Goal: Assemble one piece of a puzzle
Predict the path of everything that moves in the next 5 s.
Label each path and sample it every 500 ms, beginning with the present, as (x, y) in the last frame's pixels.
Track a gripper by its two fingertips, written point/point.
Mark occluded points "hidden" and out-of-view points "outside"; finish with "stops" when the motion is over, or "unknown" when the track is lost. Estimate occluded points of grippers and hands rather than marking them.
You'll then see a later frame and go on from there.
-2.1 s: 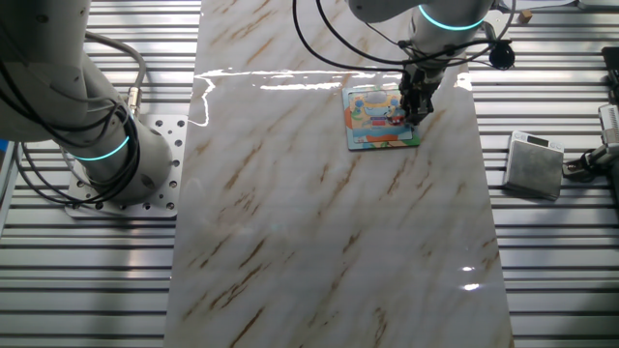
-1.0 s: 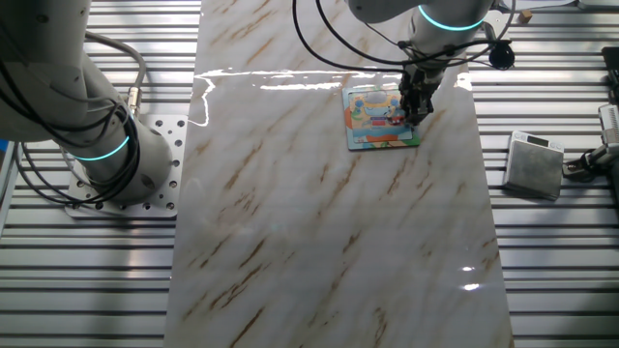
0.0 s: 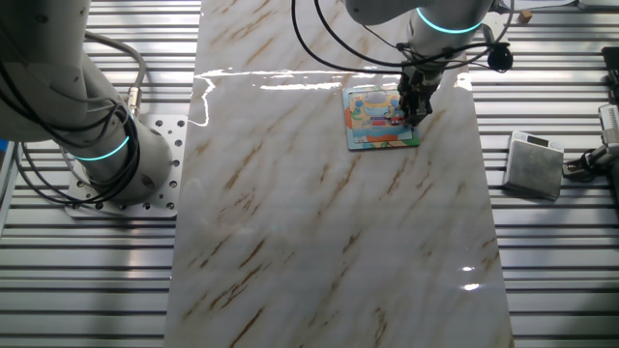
gripper: (405, 107)/(407, 122) (404, 106)/(407, 122) (405, 106)/(408, 122) (408, 114)/(411, 126) (413, 126)/(413, 127) (413, 126)/(413, 127) (413, 126)/(413, 127) (413, 126)/(413, 127) (413, 128)/(413, 128) (411, 121)/(415, 134) (410, 119)/(416, 135)

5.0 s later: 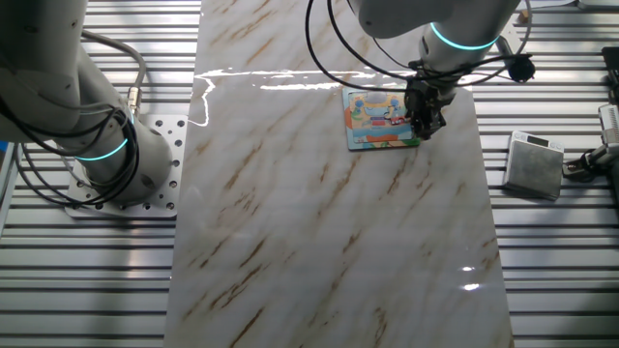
gripper: (410, 119)/(416, 135) (407, 118)/(413, 134) (405, 118)/(411, 134) (404, 122)/(410, 138) (401, 127)/(407, 142) stops

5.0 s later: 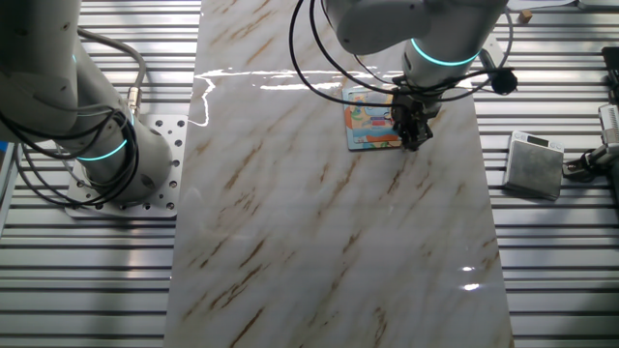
gripper: (399, 130)/(405, 146) (398, 130)/(404, 146) (398, 129)/(405, 145) (397, 125)/(406, 148) (397, 123)/(407, 147) (401, 122)/(407, 138) (404, 112)/(410, 128) (405, 104)/(413, 128) stops

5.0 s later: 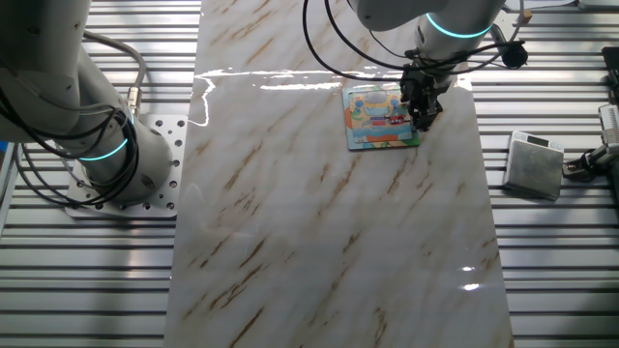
gripper: (406, 104)/(415, 127) (406, 104)/(415, 127) (406, 105)/(415, 128) (406, 106)/(415, 128) (406, 105)/(415, 128) (404, 108)/(413, 131) (399, 118)/(410, 142) (396, 125)/(407, 149) stops

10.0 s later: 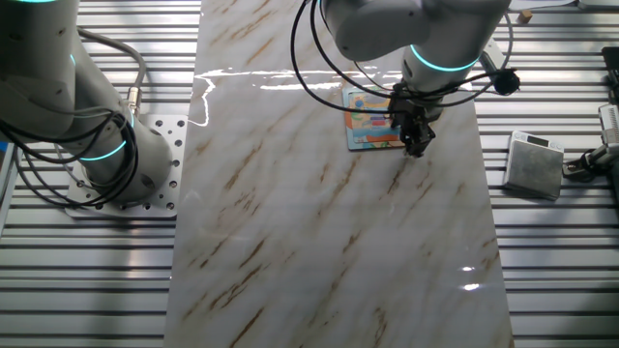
gripper: (397, 128)/(408, 152) (399, 119)/(410, 143) (402, 112)/(413, 136) (399, 109)/(409, 133) (400, 108)/(410, 131) (401, 107)/(411, 130) (402, 107)/(411, 130) (402, 108)/(412, 131) (402, 109)/(412, 132) (401, 111)/(413, 135) (396, 123)/(408, 146)

